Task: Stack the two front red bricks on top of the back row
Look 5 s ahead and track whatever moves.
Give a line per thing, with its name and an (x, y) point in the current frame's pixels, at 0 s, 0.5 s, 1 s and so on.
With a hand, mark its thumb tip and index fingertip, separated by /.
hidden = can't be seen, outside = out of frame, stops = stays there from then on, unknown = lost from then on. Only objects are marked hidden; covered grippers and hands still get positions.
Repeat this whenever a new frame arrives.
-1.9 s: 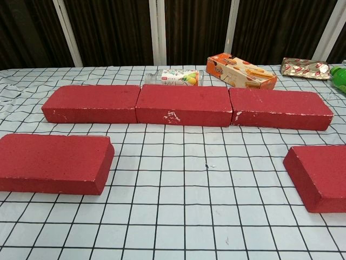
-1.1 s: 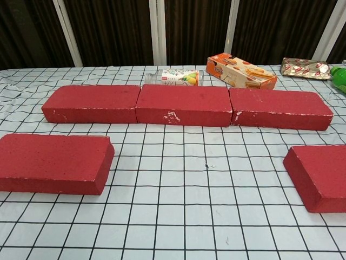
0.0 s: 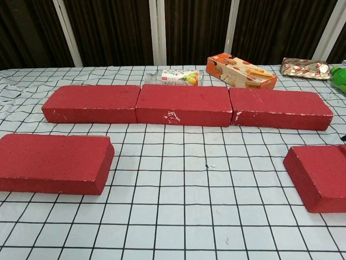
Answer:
red brick with chipped corner: (323, 177) (322, 175) (321, 172) (320, 171) (319, 170) (317, 146) (311, 89) (270, 80) (243, 83) (238, 86) (236, 88)
right robot hand: (345, 190)/(341, 139) (345, 192)/(322, 143) (345, 188)/(317, 138) (345, 187)/(316, 137) (345, 187)/(313, 139) (345, 164)/(312, 118) (341, 103)/(302, 64) (276, 88)/(254, 60) (240, 89)/(224, 65) (234, 93)/(219, 68) (232, 95)/(217, 69)

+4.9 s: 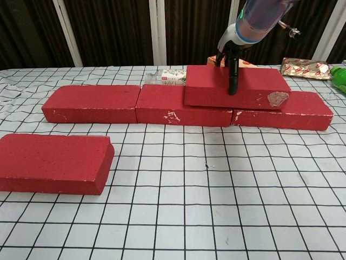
right robot hand: (232, 94)/(217, 69) (232, 97)/(216, 71) (232, 97)/(216, 71) (231, 96)/(216, 70) (230, 98)/(216, 72) (231, 98)/(216, 73) (232, 98)/(217, 73) (230, 99)/(215, 72) (227, 100)/(213, 72) (224, 99)/(211, 71) (225, 96)/(212, 69)

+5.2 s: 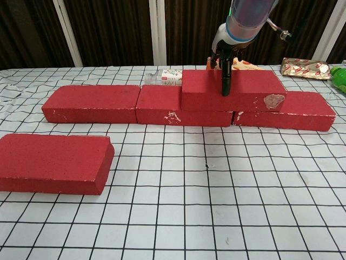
right robot hand: (225, 95)/(212, 68) (240, 54)/(233, 19) outside outside outside outside outside outside outside outside outside
left robot hand: outside outside outside outside (0, 152)/(17, 99) (7, 160)/(47, 107) (12, 172)/(58, 117) (17, 179)/(60, 123) (23, 181)/(65, 127) (27, 179)/(68, 127) (26, 177)/(68, 130)

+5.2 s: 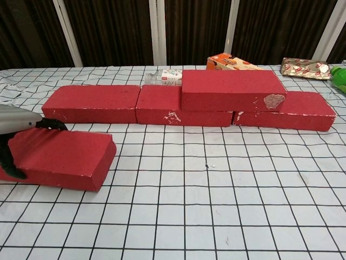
red brick: (55, 158) (56, 96) (75, 55) (93, 58) (108, 74) (120, 81) (126, 83) (131, 85) (133, 86) stops
left robot hand: (25, 177)/(67, 132) (31, 115)/(68, 74) (57, 69)/(83, 35) (78, 70)/(100, 41) (93, 84)/(117, 57) (105, 91)/(130, 63) (112, 93)/(135, 66) (117, 95)/(140, 68) (120, 96)/(142, 69) stops

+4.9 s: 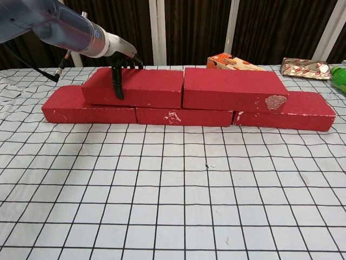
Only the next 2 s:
left robot hand: (122, 99)/(142, 71) (121, 98)/(144, 69) (119, 94)/(142, 62) (86, 61)/(115, 24) outside

